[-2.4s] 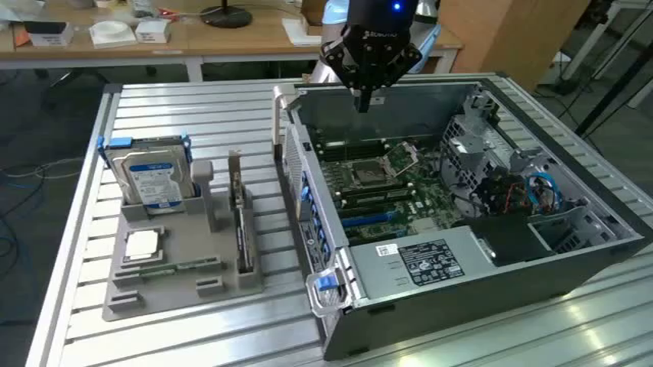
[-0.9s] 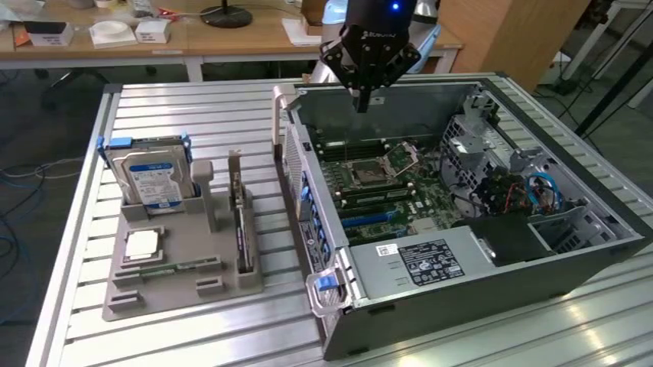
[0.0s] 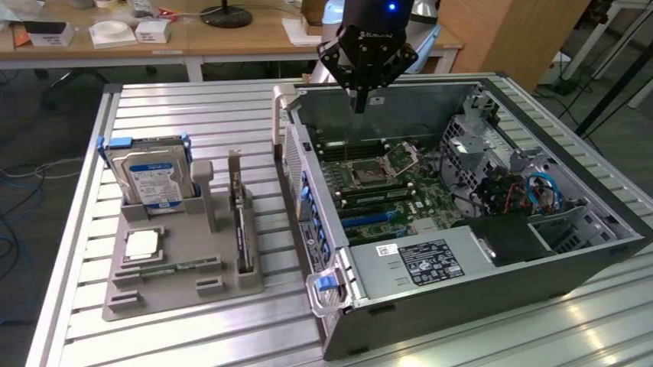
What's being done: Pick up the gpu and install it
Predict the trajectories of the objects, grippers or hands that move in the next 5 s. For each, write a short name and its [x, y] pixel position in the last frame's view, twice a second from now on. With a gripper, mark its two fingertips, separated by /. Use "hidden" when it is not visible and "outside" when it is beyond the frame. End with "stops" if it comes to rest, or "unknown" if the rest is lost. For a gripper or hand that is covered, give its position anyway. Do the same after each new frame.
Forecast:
black two-finger gripper: [357, 112]/[362, 112] [356, 112]/[361, 112] [354, 112]/[359, 112] [351, 113]/[356, 113] [348, 114]/[353, 114] [344, 114]/[349, 114] [339, 115]/[344, 115] [332, 116]/[337, 116] [325, 118]/[330, 118] [318, 119]/[324, 119] [311, 120]/[317, 120]

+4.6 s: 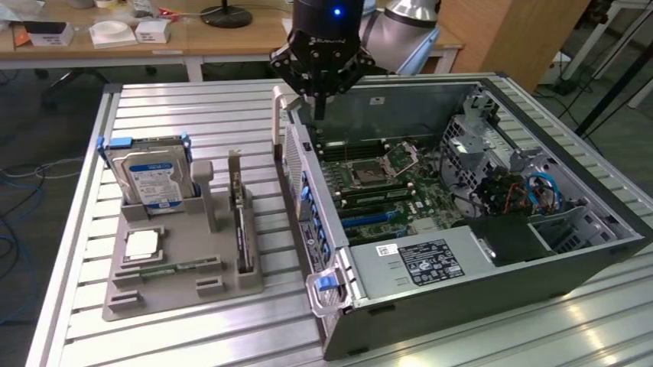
black two-finger gripper: [316, 119]/[322, 119] [309, 121]/[315, 121] [302, 122]/[308, 122] [293, 124]/[299, 124] [284, 127]/[289, 127] [275, 129]/[280, 129] [265, 132]/[270, 132] [255, 135]/[260, 135] [244, 139]/[250, 139] [238, 140]/[244, 140] [232, 142]/[238, 142]

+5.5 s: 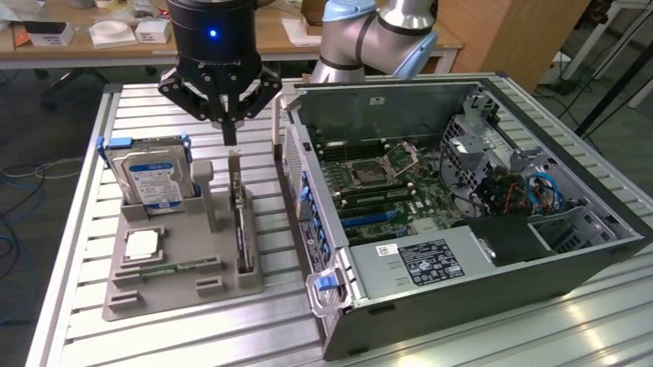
black two-finger gripper: [227, 144]/[233, 144] [223, 144]/[236, 143] [220, 144]/[240, 143] [216, 145]/[244, 143] [215, 145]/[245, 143] [215, 145]/[246, 142] [213, 145]/[248, 142] stops

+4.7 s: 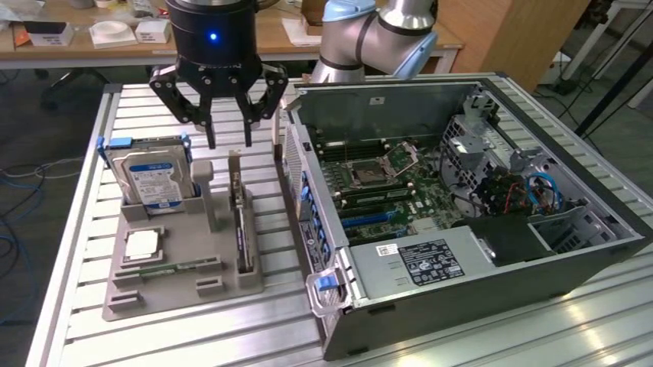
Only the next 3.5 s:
black two-finger gripper: [212, 148]/[249, 146] [212, 149]/[249, 147] [212, 151]/[249, 149] [213, 155]/[249, 153] [214, 159]/[250, 156] [215, 164]/[250, 161] [216, 172]/[251, 169] [216, 176]/[252, 173]

